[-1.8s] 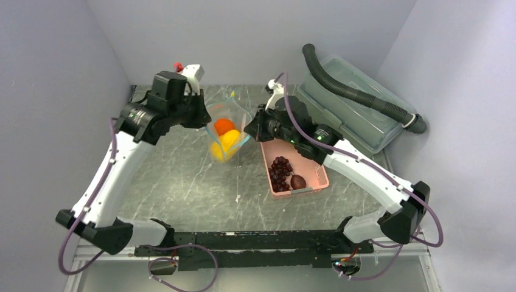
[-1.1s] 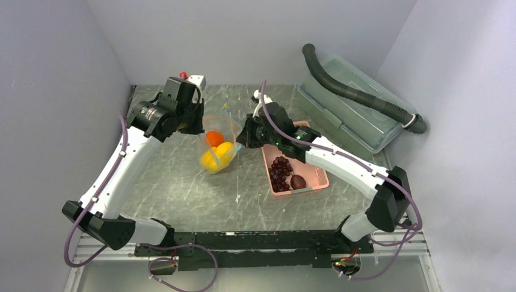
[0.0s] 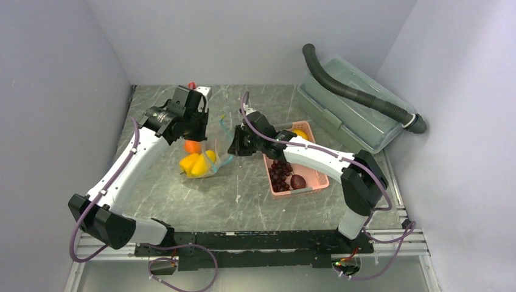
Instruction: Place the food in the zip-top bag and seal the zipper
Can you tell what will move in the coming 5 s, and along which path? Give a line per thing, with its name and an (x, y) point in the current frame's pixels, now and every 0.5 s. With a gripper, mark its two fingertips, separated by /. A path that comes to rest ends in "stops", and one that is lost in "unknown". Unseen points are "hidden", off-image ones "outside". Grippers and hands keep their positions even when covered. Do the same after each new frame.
robot's right gripper: (229, 152)/(229, 152) (231, 149)/(239, 148) (251, 137)/(264, 136) (270, 135)/(291, 131) (279, 138)/(300, 131) (282, 139)/(302, 132) (285, 140)/(305, 132) (285, 141)/(305, 133) (287, 143)/(305, 137) (288, 143)/(302, 138) (286, 133)/(302, 129)

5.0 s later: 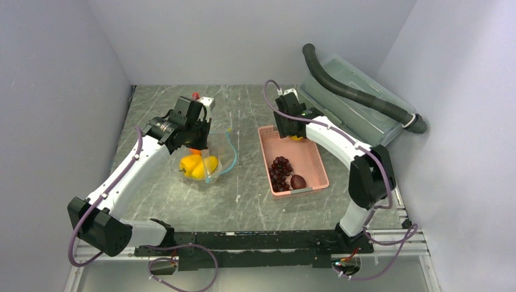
yellow mango: (295, 133) (283, 138) (255, 144) (233, 152) (223, 151) (221, 151) (219, 161) (217, 164) stops
robot's right gripper: (286, 133)/(302, 128) (272, 139)/(288, 133) (247, 149)/(260, 141) (227, 159)/(239, 150) (216, 156)/(229, 149) (216, 152)/(231, 147) (215, 145)/(234, 142) (214, 145)/(233, 141) (226, 152)/(243, 149) (231, 157)/(244, 155) (232, 164)/(241, 163)

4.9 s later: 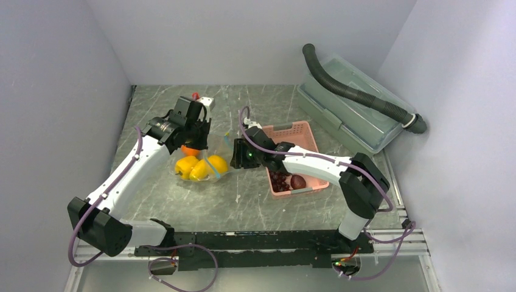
clear zip-top bag with blue zipper: (206, 157) (206, 157) (214, 150) (222, 144) (232, 154) (231, 131) (233, 138) (228, 136) (227, 146) (223, 146) (211, 145)
orange fruit: (190, 148) (189, 148) (203, 144) (227, 140) (226, 148) (234, 127) (235, 135) (227, 134) (224, 143) (217, 143) (203, 140)
yellow bell pepper: (193, 168) (191, 168) (204, 165) (229, 158) (234, 165) (230, 149) (233, 155) (226, 154) (222, 161) (216, 161) (201, 159)
yellow mango: (217, 165) (215, 165) (218, 158) (226, 164) (234, 157) (239, 137) (242, 144) (235, 141) (234, 147) (228, 150) (214, 149)
robot's left gripper: (207, 145)/(207, 145) (206, 145)/(206, 145) (203, 139)/(203, 139) (205, 139)/(205, 139) (215, 153)/(215, 153) (212, 122)/(212, 122) (216, 152)/(216, 152) (210, 125)/(210, 125) (211, 147)/(211, 147) (206, 134)/(206, 134) (197, 129)/(197, 129)
robot's right gripper: (232, 164)/(241, 163) (235, 162)/(235, 162) (235, 149)/(235, 149) (237, 141)/(237, 141) (241, 150)/(241, 150) (246, 123)/(246, 123) (246, 146)/(246, 146) (246, 126)/(246, 126) (244, 146)/(244, 146) (243, 138)/(244, 137) (235, 141)/(235, 141)

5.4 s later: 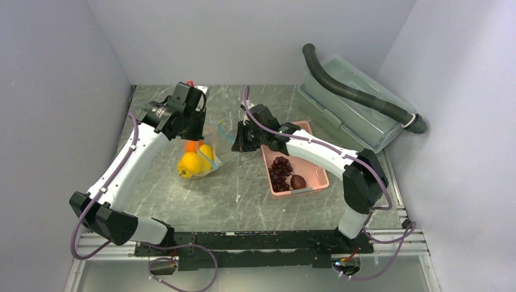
bunch of dark red grapes: (281, 173) (281, 173) (281, 173) (281, 173) (281, 173) (281, 173) (281, 173) (282, 172) (286, 169) (291, 162) (294, 153)
robot's right gripper: (233, 149)/(233, 149) (232, 146)/(238, 146) (247, 143)/(262, 140) (270, 157)/(290, 154) (277, 166)/(297, 166) (275, 167)/(293, 169) (276, 168)/(288, 169) (281, 168)/(281, 168) (288, 162)/(289, 162) (295, 156)/(295, 156) (298, 146)/(298, 146)

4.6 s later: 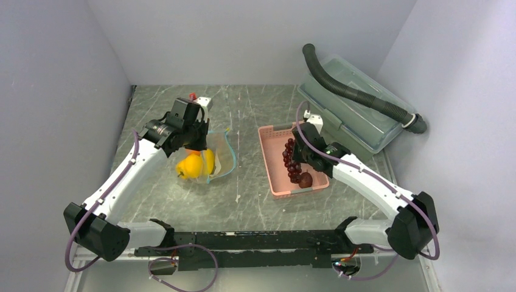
bunch of dark red grapes: (293, 160) (294, 151) (283, 146) (263, 140) (241, 137) (226, 137) (221, 145) (218, 156) (215, 156) (213, 149) (214, 154)
robot's right gripper: (296, 153)/(296, 153) (297, 144)/(297, 144) (285, 139)/(286, 139) (260, 131)/(261, 131) (238, 128)/(238, 128) (225, 129)/(225, 129) (220, 142)/(220, 142) (217, 152)/(218, 152) (214, 152)/(214, 152) (211, 143)/(213, 143) (206, 143)/(213, 142)

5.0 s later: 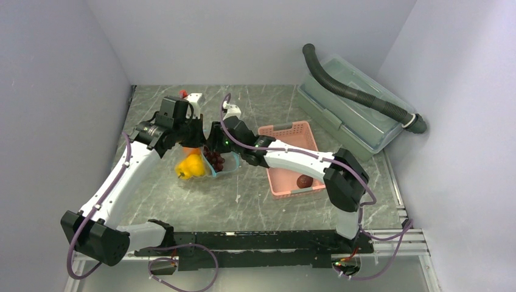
round dark red fruit: (305, 181) (305, 181) (305, 181) (305, 181) (305, 181) (305, 181) (304, 181) (302, 180) (297, 170) (278, 159) (248, 151)
robot's right gripper: (206, 143)/(214, 142) (215, 140)/(225, 139) (243, 145)/(255, 142) (272, 154)/(289, 151) (285, 164)/(306, 163) (293, 174)/(314, 174) (294, 180)/(315, 180) (297, 181)/(312, 181) (292, 167)/(307, 169) (274, 157)/(288, 158) (240, 146)/(254, 145)

